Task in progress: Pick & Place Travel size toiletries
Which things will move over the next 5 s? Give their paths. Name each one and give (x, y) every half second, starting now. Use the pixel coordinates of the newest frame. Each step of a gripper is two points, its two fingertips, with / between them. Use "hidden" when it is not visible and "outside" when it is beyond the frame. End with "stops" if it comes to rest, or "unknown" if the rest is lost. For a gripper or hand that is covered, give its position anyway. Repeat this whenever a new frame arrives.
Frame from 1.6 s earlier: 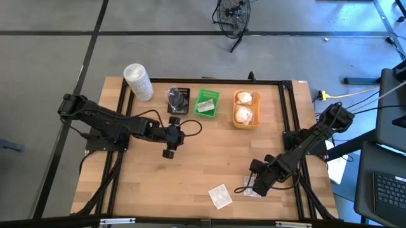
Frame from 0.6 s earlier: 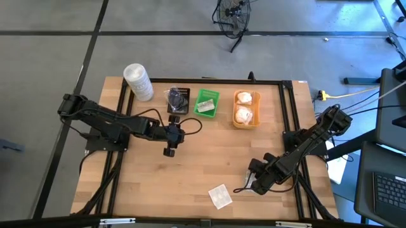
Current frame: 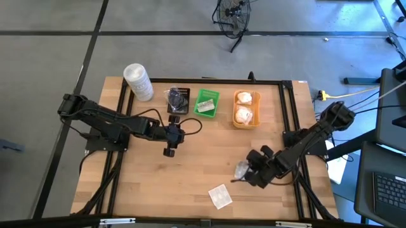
clear plastic toiletry packet: (242, 170) (230, 147) (218, 124) (211, 108) (211, 106) (210, 103) (209, 101) (208, 99) (206, 97) (207, 97) (209, 100)
robot's left gripper: (185, 133)/(184, 140) (182, 137)/(180, 144) (180, 133)/(179, 140) (190, 121)/(191, 129) (198, 101)/(199, 108) (203, 97)/(204, 103) (205, 97)/(205, 100) (205, 100)/(205, 100) (201, 96)/(201, 96) (202, 99)/(202, 99) (206, 99)/(206, 99)
robot's right gripper: (249, 165)/(249, 165) (238, 146)/(238, 146) (223, 123)/(223, 123) (220, 101)/(220, 101) (220, 100)/(220, 100) (218, 97)/(218, 97) (218, 97)/(218, 97) (217, 99)/(218, 97) (224, 102)/(229, 96) (225, 107)/(230, 101) (226, 107)/(230, 101)

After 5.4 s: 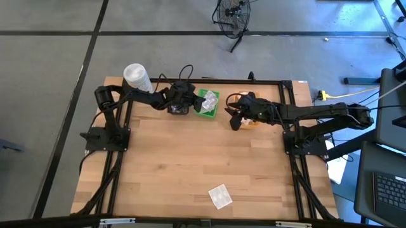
white square sachet: (220, 196) (220, 196) (220, 196) (220, 196) (220, 196) (220, 196) (220, 196) (220, 196) (219, 196) (214, 187) (208, 172)
robot's left gripper: (205, 100)/(206, 100) (204, 100)/(206, 102) (203, 101)/(205, 104) (192, 110)/(194, 113) (194, 133)/(194, 135) (191, 143)/(191, 144) (191, 149)/(191, 150) (190, 151)/(190, 153) (190, 151)/(190, 152) (191, 149)/(191, 150) (188, 155)/(188, 157)
robot's right gripper: (225, 109)/(228, 105) (224, 120)/(226, 117) (225, 145)/(226, 143) (227, 165)/(227, 163) (227, 184)/(227, 184) (224, 193)/(224, 193) (218, 183)/(218, 182) (215, 178)/(215, 178) (223, 190)/(223, 190) (219, 186)/(219, 186) (215, 164)/(215, 164)

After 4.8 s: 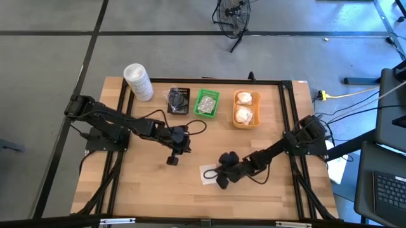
white square sachet: (209, 174) (207, 170) (206, 165) (205, 161) (205, 161) (205, 161) (205, 161) (205, 163) stops
robot's left gripper: (191, 151)/(190, 152) (186, 161)/(185, 162) (191, 163)/(187, 167) (201, 161)/(196, 165) (200, 160)/(195, 163) (195, 166)/(194, 167) (195, 165)/(195, 165) (194, 167)/(194, 167) (195, 165)/(195, 166) (199, 161)/(195, 162) (201, 161)/(198, 162)
robot's right gripper: (215, 169)/(215, 169) (214, 160)/(214, 160) (213, 157)/(213, 157) (213, 158)/(213, 157) (213, 158)/(213, 158) (212, 158)/(212, 158) stops

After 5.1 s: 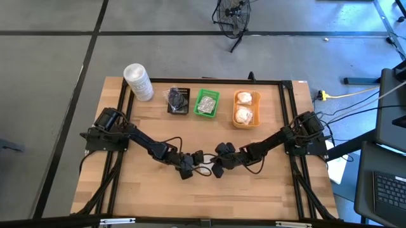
robot's left gripper: (201, 161)/(198, 162) (200, 163)/(199, 163) (202, 164)/(202, 164) (203, 163)/(203, 163) (204, 164)/(201, 165) (203, 163)/(200, 165) (204, 160)/(202, 162) (207, 160)/(205, 161) (205, 164)/(203, 166) (206, 159)/(204, 161) (206, 165)/(206, 166)
robot's right gripper: (211, 160)/(211, 160) (211, 160)/(211, 160) (211, 163)/(211, 162) (211, 164)/(211, 164) (211, 163)/(211, 163) (211, 164)/(211, 164) (211, 164)/(211, 164) (211, 165)/(211, 165) (209, 165)/(209, 165) (210, 167)/(210, 167) (220, 163)/(220, 163)

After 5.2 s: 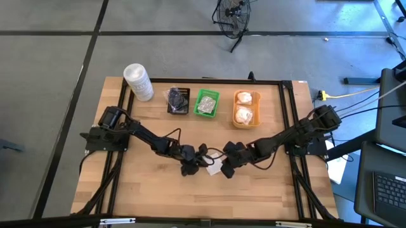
white square sachet: (214, 164) (214, 164) (214, 164) (214, 164) (214, 164) (214, 164) (214, 163) (214, 162) (211, 152) (206, 130) (206, 109)
robot's left gripper: (208, 166)/(208, 166) (210, 165)/(210, 165) (206, 165)/(206, 165) (206, 166)/(206, 166) (207, 165)/(207, 165) (208, 166)/(208, 166) (208, 165)/(208, 165) (208, 160)/(207, 162) (196, 151)/(194, 156) (187, 150)/(185, 155) (180, 144)/(178, 150)
robot's right gripper: (222, 163)/(223, 162) (220, 161)/(224, 156) (218, 161)/(224, 156) (218, 167)/(223, 163) (217, 167)/(222, 163) (217, 166)/(221, 163) (216, 167)/(219, 165) (217, 164)/(217, 164) (215, 160)/(215, 160) (208, 142)/(208, 142) (206, 110)/(206, 110)

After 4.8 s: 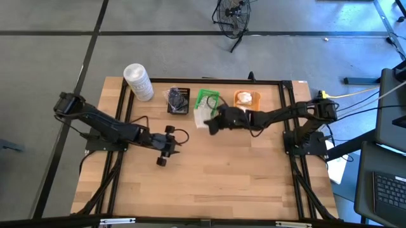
white square sachet: (203, 117) (209, 97) (209, 98) (208, 102) (208, 103) (207, 105) stops
robot's left gripper: (182, 146)/(180, 152) (179, 144)/(178, 149) (180, 144)/(178, 149) (180, 144)/(178, 149) (180, 144)/(178, 149) (179, 144)/(178, 149) (179, 144)/(178, 149) (182, 143)/(180, 149) (181, 142)/(180, 148) (171, 129)/(171, 129) (164, 128)/(164, 128)
robot's right gripper: (204, 123)/(204, 123) (209, 99)/(209, 99) (208, 104)/(208, 104) (209, 106)/(209, 106) (208, 105)/(209, 105) (202, 106)/(207, 107) (202, 108)/(205, 108) (203, 108)/(204, 109) (205, 114)/(205, 113) (218, 127)/(218, 127) (232, 136)/(232, 135)

